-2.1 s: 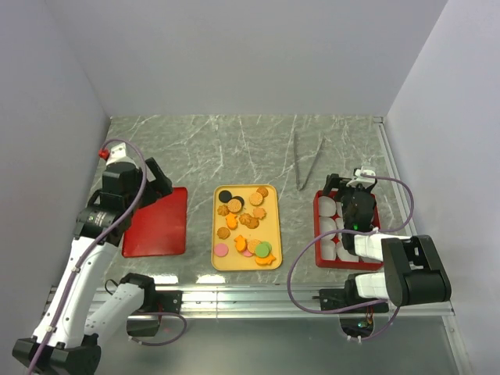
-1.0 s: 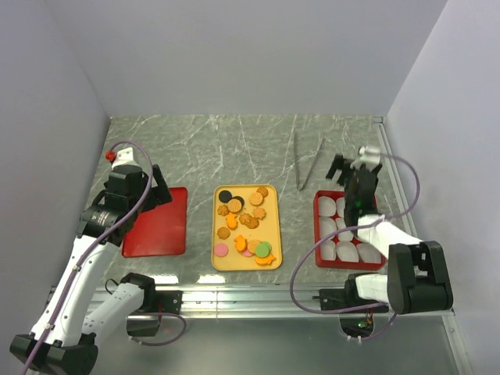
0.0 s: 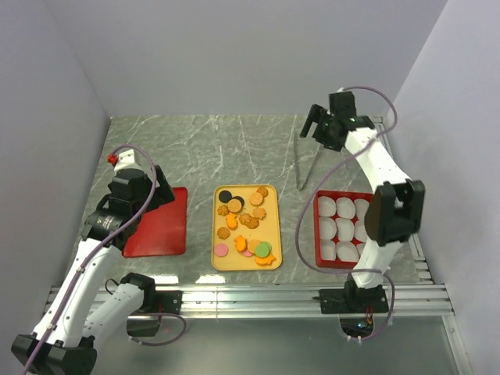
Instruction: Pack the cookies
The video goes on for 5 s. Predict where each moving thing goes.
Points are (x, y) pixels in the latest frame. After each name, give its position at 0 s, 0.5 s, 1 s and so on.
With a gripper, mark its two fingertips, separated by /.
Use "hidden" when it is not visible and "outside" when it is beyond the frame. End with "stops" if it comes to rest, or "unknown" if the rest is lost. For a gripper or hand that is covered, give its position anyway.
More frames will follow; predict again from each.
metal tongs: (305, 161) (305, 161) (305, 161) (306, 162) (306, 164) (308, 160) (315, 137) (307, 152) (272, 188) (248, 201) (242, 205)
robot's right gripper: (301, 136)/(322, 146) (293, 171)/(315, 174) (293, 172)/(315, 176) (295, 164)/(315, 169) (297, 170)/(312, 174) (301, 172)/(310, 174) (307, 149)/(318, 152) (298, 164)/(308, 165) (270, 195)/(285, 193) (246, 209)/(262, 204) (241, 214)/(256, 208)

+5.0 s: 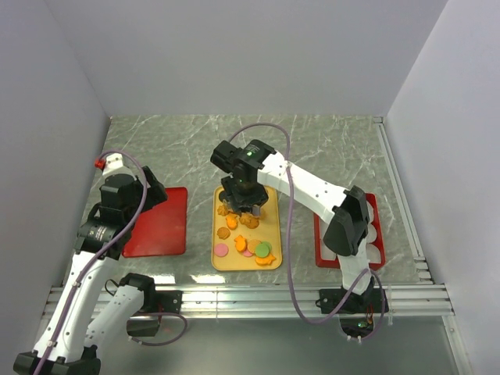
metal tongs: (242, 205) (243, 206) (244, 206) (256, 199) (305, 180) (326, 189) (335, 206) (334, 210) (333, 203) (320, 188) (275, 188)
round orange sandwich cookie: (234, 205) (234, 205) (234, 203) (245, 193) (297, 166) (320, 174) (329, 193) hidden (325, 206) stops
robot's left gripper: (137, 196)/(161, 185) (136, 196)/(161, 185) (136, 196)/(161, 185) (136, 196)/(161, 185) (142, 197)/(167, 187) stops
robot's right gripper: (241, 214)/(256, 208) (243, 215)/(254, 210) (244, 214)/(253, 211) (252, 205)/(261, 202) (302, 180)/(312, 180) (340, 203)/(351, 205) (331, 212)/(341, 215) (327, 211)/(341, 214) (327, 209)/(343, 213) (318, 190)/(334, 193) (272, 196)/(288, 195)

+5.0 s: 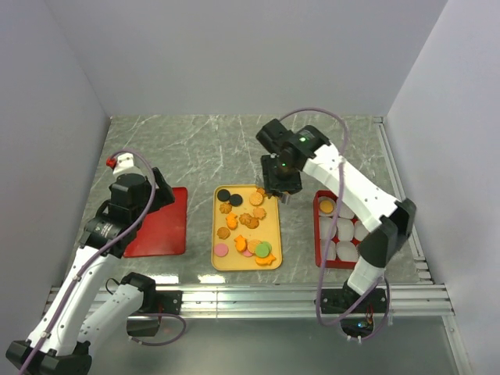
metal tongs: (272, 187) (264, 195) (262, 199) (261, 201) (260, 199) (264, 191) (295, 184) (346, 186) (359, 199) (365, 207) (365, 208)
robot's left gripper: (144, 197)/(170, 188) (142, 197)/(167, 187) (142, 197)/(167, 187) (142, 197)/(167, 187) (142, 197)/(167, 187) (143, 197)/(168, 187) (145, 198)/(170, 188) (153, 199)/(178, 191) (155, 199)/(180, 192) (152, 198)/(177, 190) (151, 198)/(176, 190)
robot's right gripper: (270, 196)/(285, 195) (262, 202)/(277, 199) (259, 207)/(273, 204) (259, 210)/(272, 206) (259, 207)/(268, 204) (259, 204)/(268, 202) (298, 177)/(308, 178) (340, 196)/(350, 198) (358, 209)/(368, 213) (363, 213)/(372, 219) (359, 215)/(368, 220)

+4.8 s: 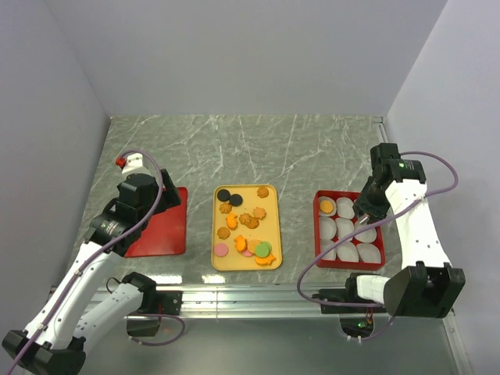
metal tongs: (365, 209) (365, 207) (368, 196) (360, 188) (307, 178) (276, 186) (267, 189) (266, 191) (265, 194) (260, 178) (272, 167)
orange swirl cookie: (262, 191) (262, 191) (262, 191) (262, 191) (262, 191) (262, 191) (262, 191) (262, 191) hidden hidden (266, 157)
robot's left gripper: (151, 198)/(176, 190) (151, 198)/(176, 190) (149, 198)/(175, 189) (149, 198)/(174, 189) (146, 197)/(171, 188) (143, 197)/(168, 187) (143, 197)/(167, 187) (142, 197)/(167, 187) (142, 197)/(167, 187) (141, 197)/(166, 187) (143, 198)/(170, 188)
robot's right gripper: (359, 217)/(368, 222) (357, 212)/(369, 219) (359, 205)/(373, 213) (348, 194)/(362, 202) (298, 186)/(312, 190) (265, 196)/(280, 197) (263, 198)/(276, 197) (262, 199)/(275, 198) (262, 201)/(272, 200) (256, 189)/(265, 188) (267, 172)/(276, 173)

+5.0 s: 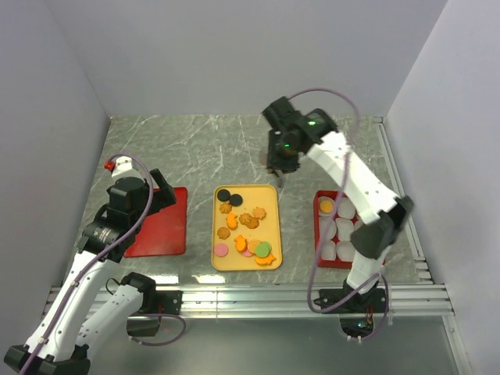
metal tongs: (273, 166) (336, 195) (347, 211) (347, 213) (349, 209) (349, 197) (338, 183) (285, 203) (272, 208) (265, 211) (265, 211)
orange swirl cookie: (266, 157) (332, 180) hidden hidden (344, 212) (344, 213) (344, 213) (344, 213) (344, 213) hidden hidden
robot's left gripper: (143, 198)/(171, 188) (142, 196)/(170, 184) (157, 194)/(184, 187) (158, 194)/(184, 188) (157, 193)/(184, 187) (155, 193)/(181, 187) (135, 195)/(163, 185) stops
robot's right gripper: (271, 171)/(280, 172) (333, 198)/(342, 201) (346, 217)/(355, 220) (344, 216)/(352, 219) (344, 213)/(355, 216) (345, 203)/(357, 207) (328, 188)/(340, 191) (281, 206)/(294, 206) (266, 215)/(279, 214) (261, 214)/(274, 212) (261, 212)/(275, 210)

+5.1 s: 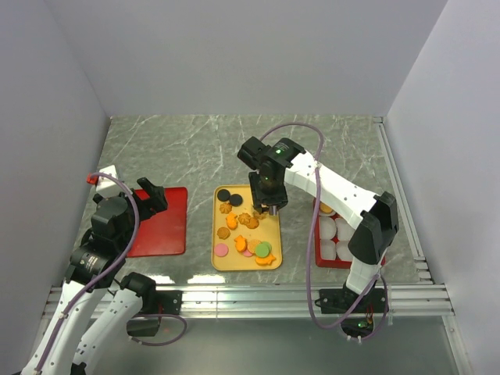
metal tongs: (265, 211) (264, 210) (274, 201) (322, 177) (348, 216) (338, 221) (337, 222) (334, 216) (304, 207) (244, 221) (237, 223)
orange flower-shaped cookie: (259, 213) (259, 212) (259, 208) hidden (341, 207) (329, 216) (326, 223) stops
robot's left gripper: (133, 197)/(161, 187) (133, 197)/(161, 187) (134, 197)/(162, 188) (139, 196)/(167, 189) (144, 196)/(172, 190) (143, 196)/(171, 189) (141, 196)/(170, 189) (141, 196)/(170, 189) (140, 196)/(168, 189) stops
robot's right gripper: (261, 212)/(274, 210) (260, 214)/(272, 213) (261, 201)/(272, 199) (324, 177)/(335, 180) (344, 218)/(355, 223) (337, 222)/(348, 226) (334, 225)/(348, 230) (334, 216)/(348, 221) (295, 208)/(310, 209) (239, 223)/(253, 219) (234, 226)/(247, 221)

